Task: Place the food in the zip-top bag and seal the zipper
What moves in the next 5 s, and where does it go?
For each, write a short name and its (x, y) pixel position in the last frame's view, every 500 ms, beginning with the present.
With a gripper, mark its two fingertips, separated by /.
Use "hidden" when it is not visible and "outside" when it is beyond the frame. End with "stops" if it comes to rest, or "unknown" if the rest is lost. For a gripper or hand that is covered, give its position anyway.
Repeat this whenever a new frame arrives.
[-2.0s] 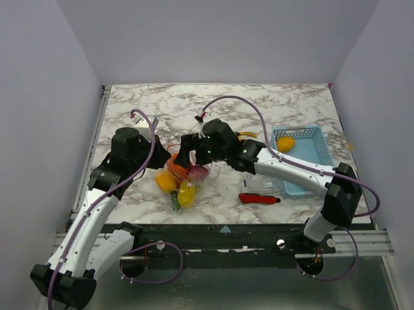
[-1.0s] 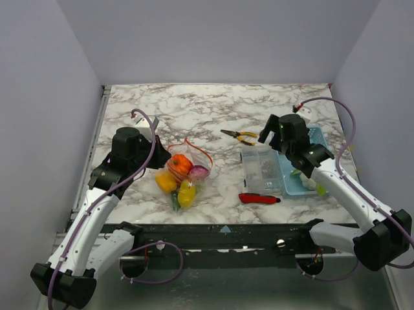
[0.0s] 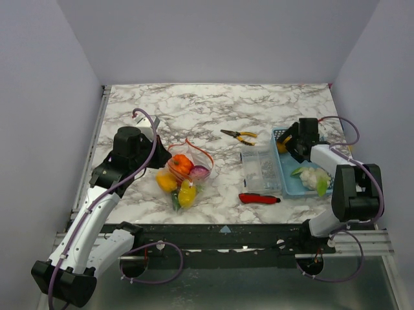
yellow-orange lemon: (285, 144) (286, 147) (295, 138) (275, 134) (204, 145) (191, 159) (197, 160) (198, 161) (197, 161) (193, 160) (189, 159)
robot's right gripper: (280, 141)/(292, 154) (280, 146)/(288, 154) (289, 143)/(297, 151) (265, 140)/(274, 144) (199, 157)/(209, 155) (181, 162)/(199, 157) (189, 162)/(208, 158) (214, 158)/(223, 158) (211, 164)/(218, 163) (203, 162)/(210, 162) (202, 162)/(207, 161)

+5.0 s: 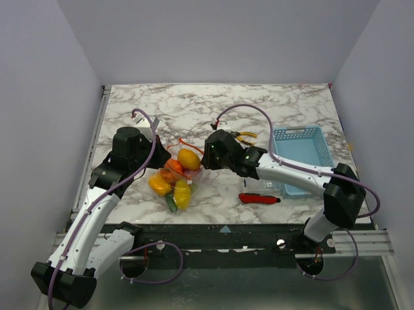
clear zip-top bag with red zipper: (177, 174) (178, 171) (184, 171) (180, 168) (178, 176) (176, 179) (171, 191) (174, 180) stops
yellow-orange lemon: (189, 159) (184, 154) (185, 157) (174, 160) (168, 165) (165, 163) (163, 169) (158, 167) stops
robot's left gripper: (170, 154)/(170, 154) (171, 155)/(171, 155) (162, 169)/(162, 169) (161, 163)/(161, 163) (164, 164)/(164, 164) (164, 169)/(164, 168) (168, 177)/(168, 177) (164, 172)/(164, 172) (163, 173)/(163, 173) (163, 174)/(163, 174) (159, 175)/(159, 174)
robot's right gripper: (202, 162)/(208, 161) (201, 158)/(201, 158) (196, 155)/(196, 155) (174, 154)/(174, 154) (160, 164)/(160, 164) (168, 178)/(168, 178) (168, 181)/(168, 181) (162, 173)/(164, 171) (170, 195)/(181, 179) (169, 207)/(182, 186) (178, 194)/(178, 194)

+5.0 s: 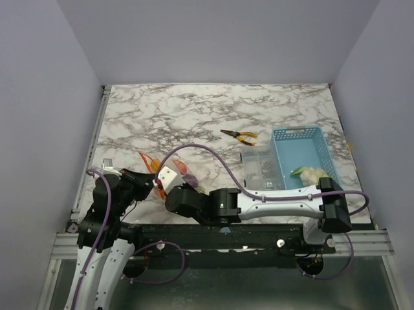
clear zip-top bag with red zipper: (173, 181) (174, 182) (175, 185) (177, 187) stops
yellow-orange lemon: (158, 168) (159, 169) hidden (153, 177) hidden hidden hidden (154, 194) stops
robot's left gripper: (159, 175)/(159, 174) (148, 163)/(165, 167) (168, 163)/(181, 184) (183, 172)/(189, 188) (186, 178)/(186, 179) (185, 181)/(185, 181) (187, 174)/(193, 187) (189, 181)/(189, 182) stops
robot's right gripper: (178, 194)/(178, 194) (183, 188)/(183, 188) (186, 186)/(186, 186) (190, 189)/(190, 189) (193, 191)/(194, 183) (198, 186)/(201, 175) (196, 185)/(196, 185) (197, 188)/(200, 178) (206, 186)/(209, 178) (204, 186)/(205, 179) (202, 184)/(203, 180)

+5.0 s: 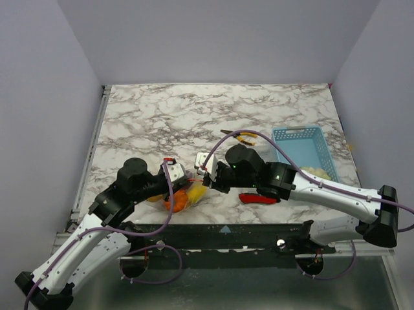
robot's left gripper: (190, 181)/(190, 181) (192, 183)/(192, 183) (192, 186)/(192, 186) (192, 185)/(192, 185) (192, 185)/(192, 185) (192, 183)/(192, 183) (192, 183)/(192, 183) (192, 182)/(192, 182) (192, 182)/(192, 182) (192, 181)/(192, 181) (191, 171)/(196, 181)
robot's right gripper: (202, 184)/(203, 180) (202, 182)/(202, 182) (195, 181)/(195, 181) (195, 183)/(195, 183) (188, 189)/(189, 180) (204, 192)/(208, 181) (203, 182)/(206, 176) (198, 183)/(202, 175) (199, 182)/(201, 177) (200, 175)/(200, 175) (199, 176)/(199, 176)

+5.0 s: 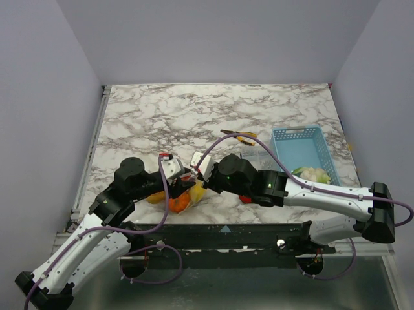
clear zip-top bag with red zipper: (176, 189) (176, 189) (176, 189) (180, 190) (186, 182) (192, 171) (189, 168) (181, 157) (177, 152) stops
yellow-orange lemon: (155, 196) (155, 196) (154, 196) (165, 199) (174, 190) (181, 177) (176, 172) (165, 156) (159, 150) stops
robot's left gripper: (191, 171)/(196, 182) (194, 171)/(196, 175) (194, 173)/(194, 174) (187, 173)/(187, 174) (179, 177)/(179, 178) (174, 180)/(175, 181) (169, 178)/(171, 181) (111, 157)/(137, 166) (116, 166)/(141, 173) (117, 168)/(142, 176) (112, 159)/(137, 168)
robot's right gripper: (199, 176)/(199, 176) (199, 176)/(199, 176) (199, 172)/(199, 172) (201, 160)/(201, 160) (199, 142)/(199, 142) (199, 129)/(199, 129) (194, 128)/(194, 128) (194, 125)/(194, 125) (189, 127)/(195, 124) (197, 122)/(219, 113) (271, 123)/(293, 116)

